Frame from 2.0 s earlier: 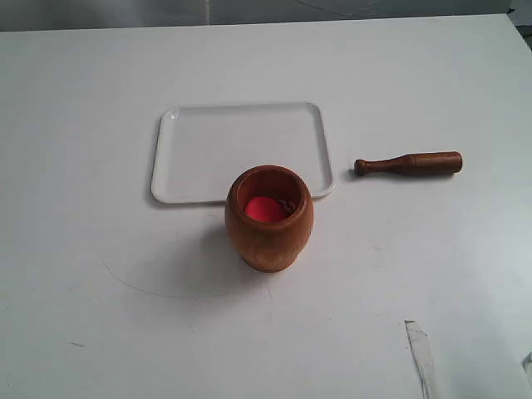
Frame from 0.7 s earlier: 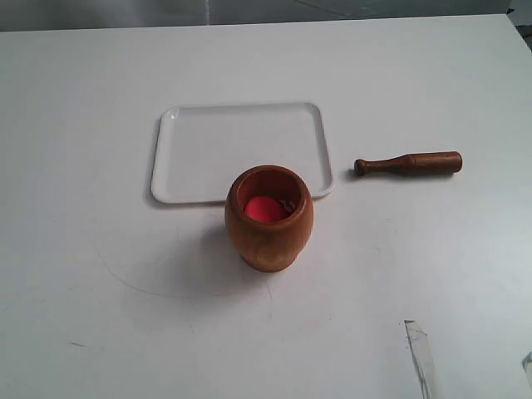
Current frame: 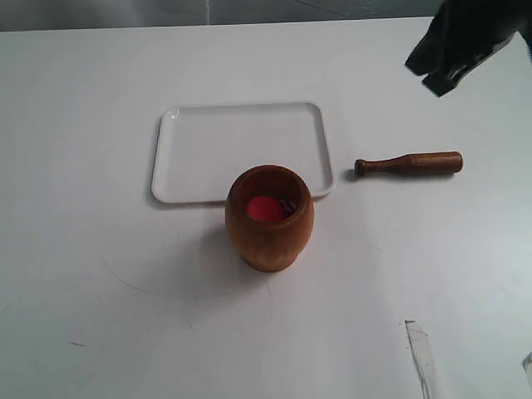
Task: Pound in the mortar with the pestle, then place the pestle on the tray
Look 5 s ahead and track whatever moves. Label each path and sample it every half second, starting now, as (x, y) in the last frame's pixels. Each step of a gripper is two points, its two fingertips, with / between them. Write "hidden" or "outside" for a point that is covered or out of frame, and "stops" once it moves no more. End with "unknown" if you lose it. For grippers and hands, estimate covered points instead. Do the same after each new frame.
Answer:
brown wooden pestle: (410, 165) (410, 165) (410, 165) (410, 166) (411, 170) (402, 124) (312, 70) (273, 81) (268, 104) (263, 126) (258, 148)
robot's right gripper: (416, 61)/(416, 61) (397, 158)/(397, 157) (389, 165)/(394, 135) (375, 183)/(376, 155) (377, 179)/(377, 168) (378, 113)/(383, 100) (254, 46)/(270, 30) (253, 37)/(278, 23) (222, 137)/(240, 125) (237, 132)/(255, 121) (237, 110)/(257, 98)

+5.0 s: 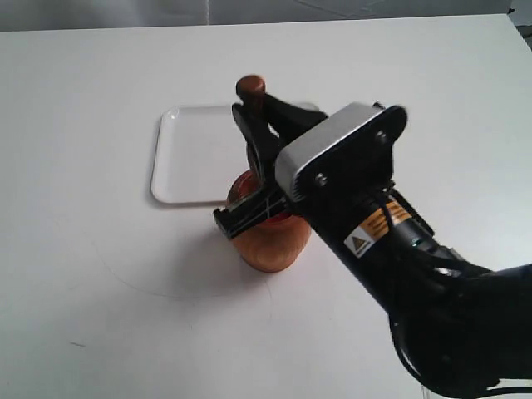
brown wooden pestle: (258, 148) (258, 147) (257, 140) (278, 72) (300, 3) (248, 81) (231, 138) (230, 160) stops
robot's right gripper: (237, 110)/(257, 98) (238, 107)/(258, 96) (236, 101)/(257, 88) (237, 133)/(256, 123) outside (210, 50)/(222, 39) (198, 134)/(207, 125) (193, 138)/(212, 121) outside (366, 29)/(366, 29) (385, 101)/(385, 101)

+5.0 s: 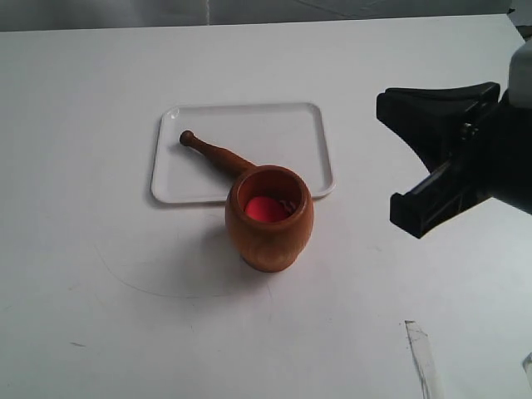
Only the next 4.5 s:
robot's right gripper: (385, 101)/(385, 101) (488, 57)/(488, 57) outside outside outside outside outside stops

